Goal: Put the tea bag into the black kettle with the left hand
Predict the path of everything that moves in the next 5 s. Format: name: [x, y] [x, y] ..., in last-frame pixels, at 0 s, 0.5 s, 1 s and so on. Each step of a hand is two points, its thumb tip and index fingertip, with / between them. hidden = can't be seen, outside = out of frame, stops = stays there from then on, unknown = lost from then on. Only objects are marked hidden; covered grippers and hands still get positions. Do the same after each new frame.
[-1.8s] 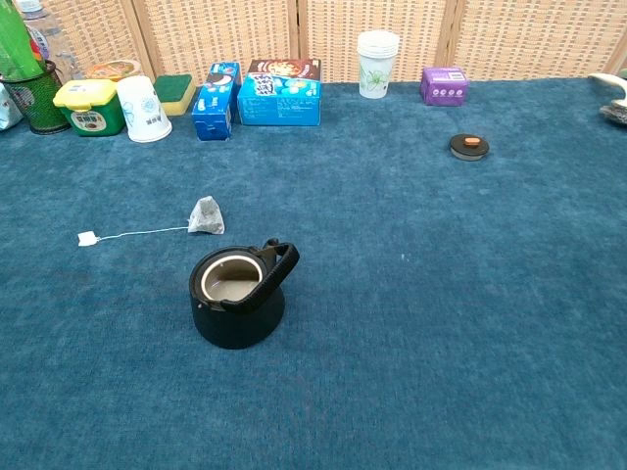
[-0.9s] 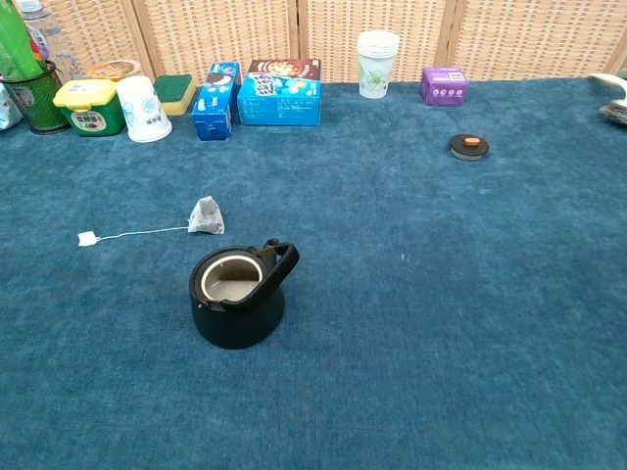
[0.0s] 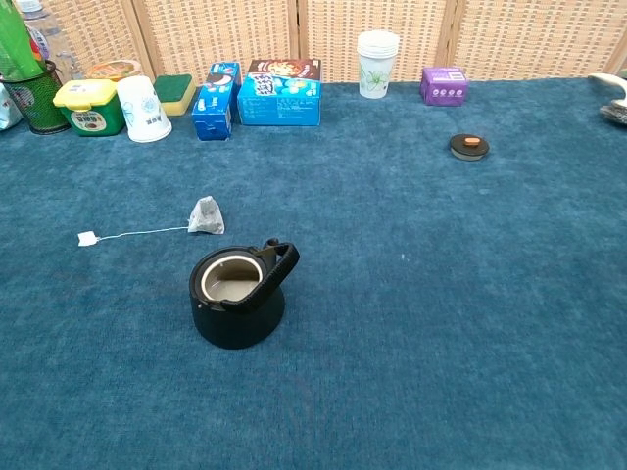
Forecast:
white tea bag: [206, 217] [206, 217] [206, 217] [206, 217] [206, 217] [206, 217] [206, 217] [206, 217] [206, 217] [195, 214] [205, 203]
left robot hand: outside [35, 207]/[52, 187] [50, 214]/[63, 199] [74, 228]/[85, 218] [87, 236]/[97, 229] [91, 238]/[99, 234] [89, 238]/[95, 236] [89, 237]/[93, 236] [86, 218]/[90, 216] [91, 138]/[94, 135] [121, 76]/[125, 72]

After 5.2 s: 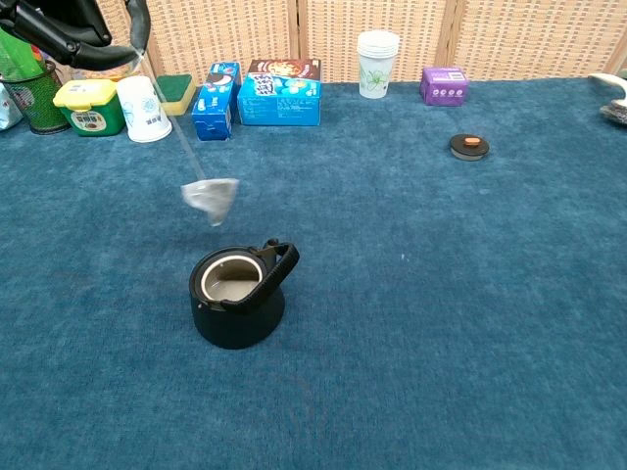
white tea bag: [212, 198] [171, 211] [289, 228] [239, 245] [244, 263] [228, 277] stops
left robot hand: [135, 54]/[139, 49] [177, 34]/[182, 31] [196, 93]/[202, 90] [197, 101]/[203, 99] [180, 125]/[186, 123] [166, 151]/[173, 150] [168, 165]/[174, 164] [147, 179]/[151, 178] [139, 208]/[156, 195] [131, 207]/[191, 177] [128, 189]/[199, 195]

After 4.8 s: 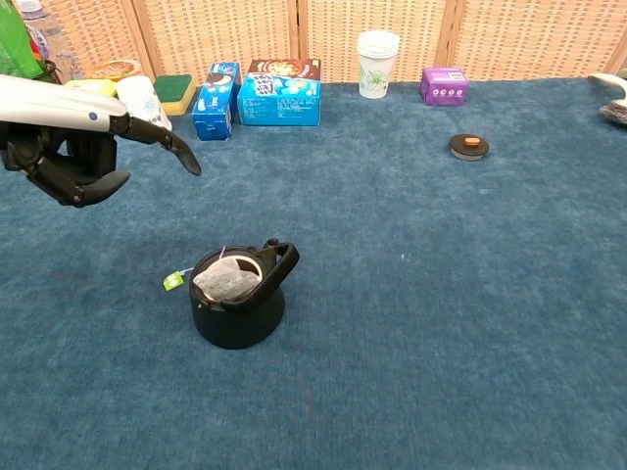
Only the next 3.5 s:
white tea bag: [226, 281] [226, 281] [227, 281] [234, 286] [239, 290] stops
left robot hand: [128, 175]/[199, 174] [127, 210]/[200, 225] [133, 241]/[203, 265] [158, 257]/[221, 282] [167, 231]/[231, 253] [144, 173]/[216, 188] outside outside

